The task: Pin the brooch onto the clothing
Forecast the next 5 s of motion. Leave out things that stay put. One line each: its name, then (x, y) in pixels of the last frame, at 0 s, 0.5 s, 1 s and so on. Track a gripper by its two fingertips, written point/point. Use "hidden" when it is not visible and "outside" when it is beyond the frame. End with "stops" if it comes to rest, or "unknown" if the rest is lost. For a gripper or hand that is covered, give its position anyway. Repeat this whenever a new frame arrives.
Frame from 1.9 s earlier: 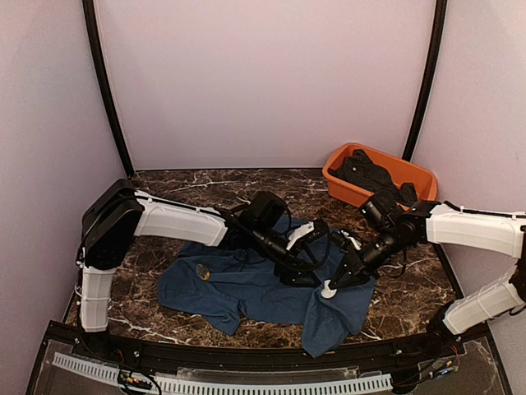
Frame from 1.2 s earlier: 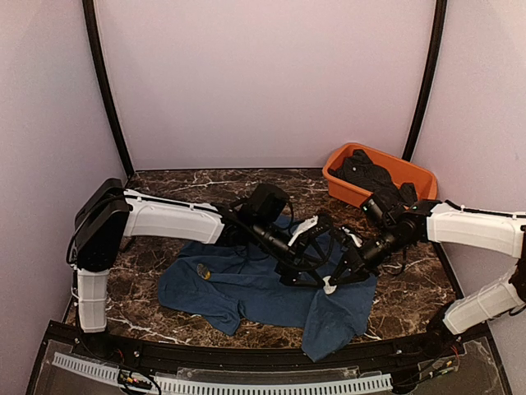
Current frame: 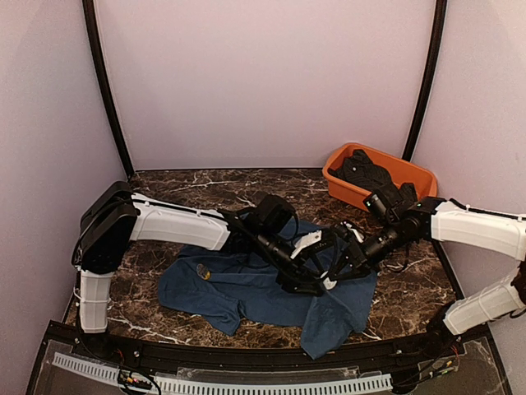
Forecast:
robot's left gripper: (324, 277)/(322, 294) (323, 281)/(322, 291) (321, 286)/(321, 288) (320, 290)/(320, 291) (325, 282)/(324, 292) (327, 277)/(322, 290) (318, 265)/(315, 277) (324, 272)/(320, 284) (322, 278)/(319, 287) (323, 273)/(319, 283) (324, 269)/(320, 278)

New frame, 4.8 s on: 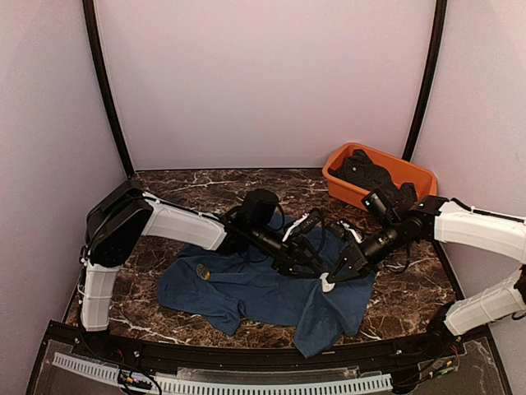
robot's left gripper: (324, 267)/(319, 276) (323, 272)/(319, 281) (323, 278)/(319, 286) (324, 277)/(320, 286) (327, 276)/(323, 284) (329, 277)/(324, 285) (330, 278)/(327, 284) (330, 276)/(328, 279) (328, 278)/(327, 280) (328, 277)/(326, 280) (325, 273)/(322, 280)

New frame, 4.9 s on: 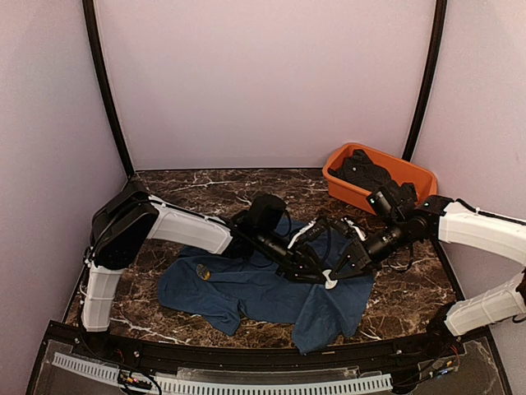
blue T-shirt: (271, 279) (272, 279) (273, 279) (273, 279) (273, 279) (273, 279) (273, 279) (274, 279) (273, 274) (275, 244) (279, 195)
round blue brooch with white back: (330, 279) (332, 279) (336, 274) (333, 275) (330, 279) (330, 279) (330, 279) (331, 280) (331, 277) (333, 250) (338, 203)
round yellow and dark brooch: (203, 272) (203, 272) (203, 272) (203, 272) (203, 272) (203, 272) (203, 272) (204, 271) (203, 270) (210, 255) (222, 227)
robot's left gripper: (326, 275)/(323, 281) (314, 264)/(312, 276) (301, 253)/(306, 268) (242, 216)/(264, 225) (221, 213)/(247, 222) (203, 213)/(228, 220) (200, 232)/(219, 235) (211, 237)/(215, 238) (212, 231)/(212, 231) (208, 186)/(208, 186) (181, 137)/(182, 137)
robot's right gripper: (331, 277)/(332, 277) (332, 278)/(332, 278) (338, 273)/(339, 273) (329, 278)/(331, 276) (310, 265)/(332, 254) (341, 242)/(363, 239) (341, 246)/(362, 245) (347, 250)/(367, 249) (358, 245)/(359, 245) (354, 189)/(355, 189) (387, 140)/(388, 140)

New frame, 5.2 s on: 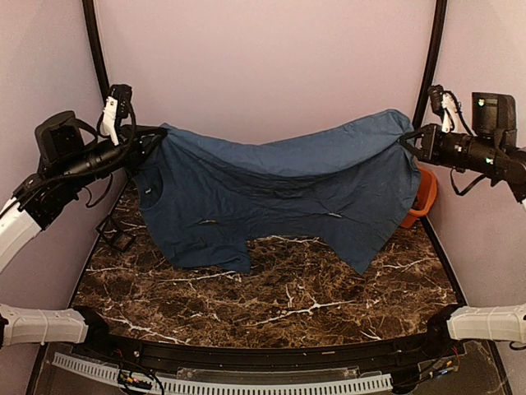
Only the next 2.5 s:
blue T-shirt: (278, 191) (278, 216) (278, 241) (277, 247) stops
round blue brooch with white back: (334, 215) (337, 238) (340, 261) (340, 266) stops
round yellow and dark brooch: (208, 221) (212, 243) (217, 265) (218, 270) stops
robot's left gripper: (165, 130)/(165, 130) (164, 137)/(165, 137) (204, 189)/(204, 189) (192, 188)/(206, 197) (175, 174)/(202, 186) (141, 177)/(173, 183)
robot's right gripper: (401, 139)/(402, 139) (387, 136)/(388, 136) (348, 183)/(349, 183) (338, 177)/(352, 176) (353, 181)/(374, 179) (365, 190)/(398, 188)

